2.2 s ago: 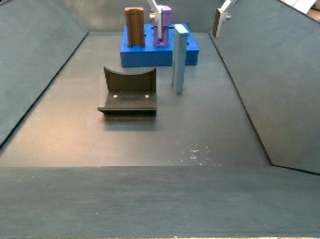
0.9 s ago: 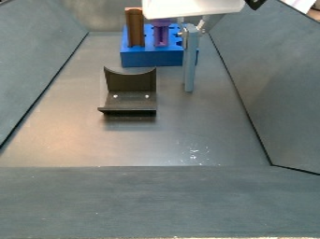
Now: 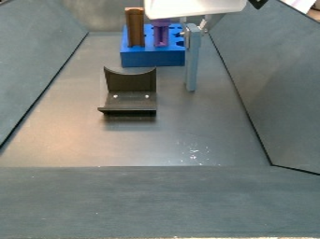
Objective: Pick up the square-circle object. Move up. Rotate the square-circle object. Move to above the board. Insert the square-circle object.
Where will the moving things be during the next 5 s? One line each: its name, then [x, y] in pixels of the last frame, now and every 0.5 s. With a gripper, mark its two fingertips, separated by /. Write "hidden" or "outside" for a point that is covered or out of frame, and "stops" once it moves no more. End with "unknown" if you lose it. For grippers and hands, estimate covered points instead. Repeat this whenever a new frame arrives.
light blue square-circle peg: [193, 57] [194, 46] [199, 38] [203, 31] [207, 28] [206, 43] [202, 62] [201, 69] stops
gripper: [184, 47]/[199, 45] [186, 34]/[201, 33] [193, 17]/[211, 15] outside outside [196, 28]/[215, 28] [193, 55]/[210, 54] [181, 50]/[220, 50] [184, 21]/[227, 22] [185, 20]/[229, 26] [188, 19]/[227, 28]

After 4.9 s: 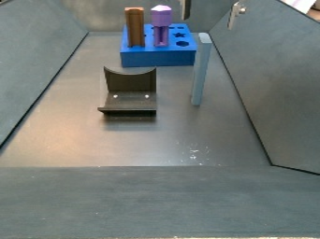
light blue square-circle peg: [201, 69] [201, 69] [201, 69] [201, 69] [201, 69] [203, 64] [210, 49] [218, 29] [226, 8] [226, 0] hidden
gripper: [187, 19]/[227, 28] [192, 17]/[223, 30] [197, 17]/[217, 31] [202, 17]/[212, 31] [200, 34]/[208, 50] [199, 53]/[203, 61] [207, 30]/[213, 36] outside/[224, 3] outside outside outside

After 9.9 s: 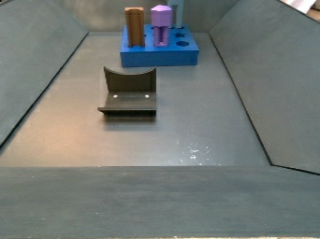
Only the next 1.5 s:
light blue square-circle peg: [175, 3] [177, 3] [178, 8] [178, 14]
gripper: outside outside outside [172, 8]/[183, 7]

